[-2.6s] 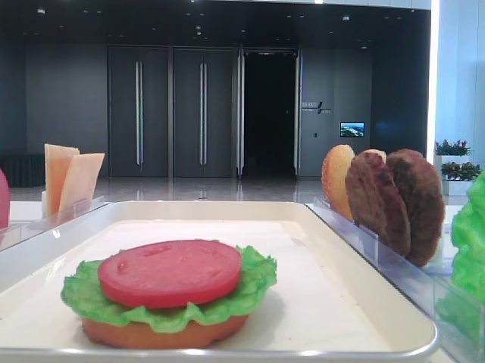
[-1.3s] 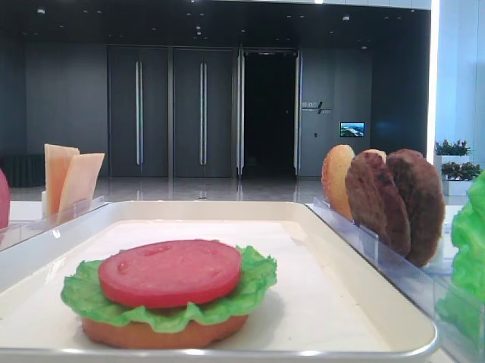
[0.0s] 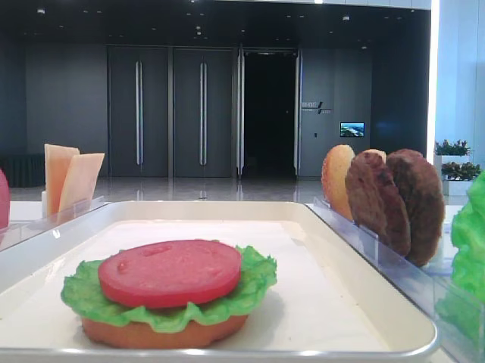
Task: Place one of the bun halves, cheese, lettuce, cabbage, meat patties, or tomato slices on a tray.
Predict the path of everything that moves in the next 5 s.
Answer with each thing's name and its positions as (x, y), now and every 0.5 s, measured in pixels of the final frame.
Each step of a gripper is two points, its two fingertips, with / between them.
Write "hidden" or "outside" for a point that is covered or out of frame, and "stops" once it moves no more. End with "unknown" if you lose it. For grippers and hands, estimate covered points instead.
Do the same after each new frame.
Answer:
robot's right gripper: outside outside outside outside (483, 34)/outside (334, 45)/(402, 63) (298, 111)/(362, 125) (312, 145)/(373, 151) (317, 171)/(377, 174) (351, 178)/(378, 176) (361, 178)/(379, 176)

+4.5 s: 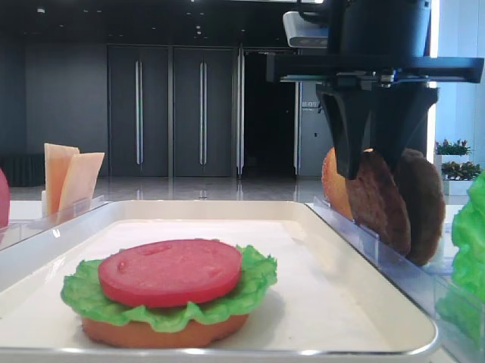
brown meat patty: (377, 204) (381, 206) (352, 117) (252, 14) (149, 30) (145, 91) (141, 152) (139, 205) (148, 231) (157, 256) (158, 261)
robot's right gripper: (352, 178)/(377, 176) (361, 177)/(379, 176) (349, 50)/(368, 54) outside outside/(164, 15) (124, 100)/(142, 123) (156, 138)/(172, 159) (161, 159)/(177, 180) (162, 162)/(185, 192) (196, 99)/(253, 159) (369, 45)/(425, 79)

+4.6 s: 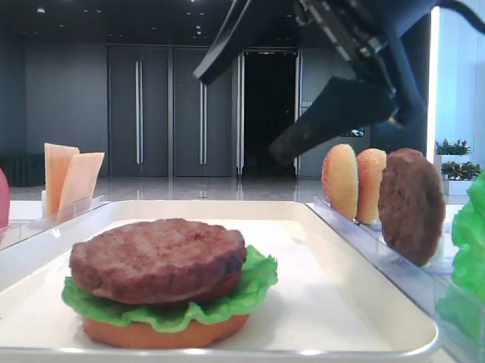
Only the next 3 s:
robot's right gripper: (218, 83)/(274, 139) (419, 41)/(474, 69) outside stops

